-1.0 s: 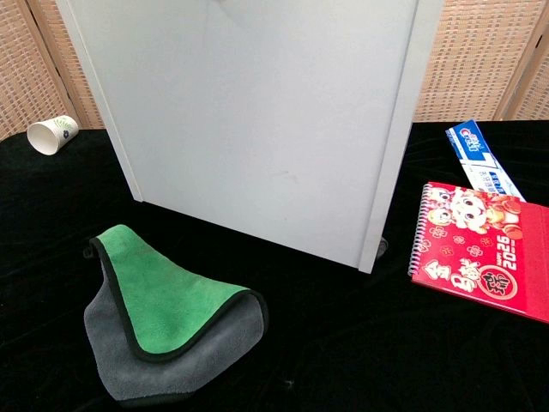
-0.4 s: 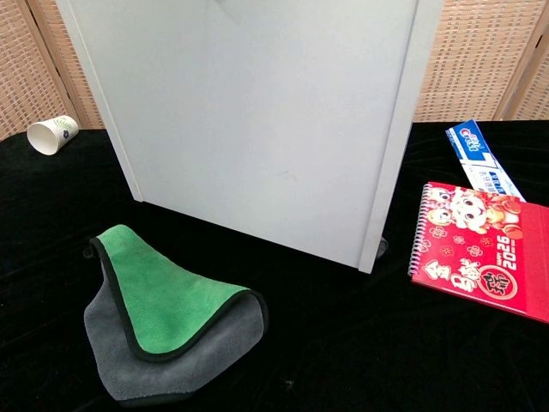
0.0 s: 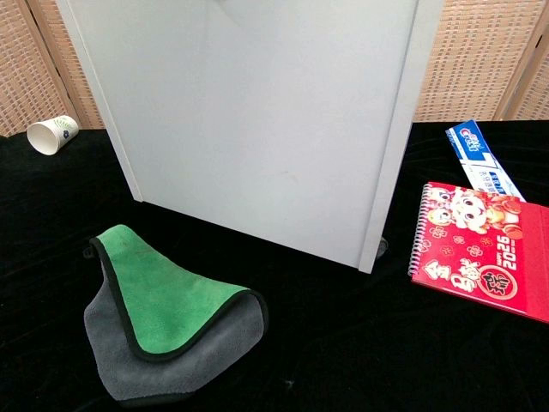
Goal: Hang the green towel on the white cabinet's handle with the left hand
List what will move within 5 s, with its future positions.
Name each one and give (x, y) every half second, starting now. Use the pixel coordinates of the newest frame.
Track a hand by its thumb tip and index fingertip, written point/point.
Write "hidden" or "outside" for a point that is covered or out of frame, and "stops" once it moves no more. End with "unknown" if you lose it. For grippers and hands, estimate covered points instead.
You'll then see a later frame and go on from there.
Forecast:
green and gray towel: (168, 319) (168, 319) (168, 321) (166, 318) (158, 294) (151, 221) (175, 148) (186, 144) (192, 147) (186, 154) (152, 159)
left robot hand: outside (73, 279)/(124, 208) (87, 282)/(126, 230) (97, 257)/(123, 226) (98, 210)/(125, 182) (97, 117)/(127, 87) (106, 28)/(131, 2) (119, 15)/(142, 0) (132, 17)/(154, 0) (129, 39)/(167, 4) (36, 128)/(115, 18)

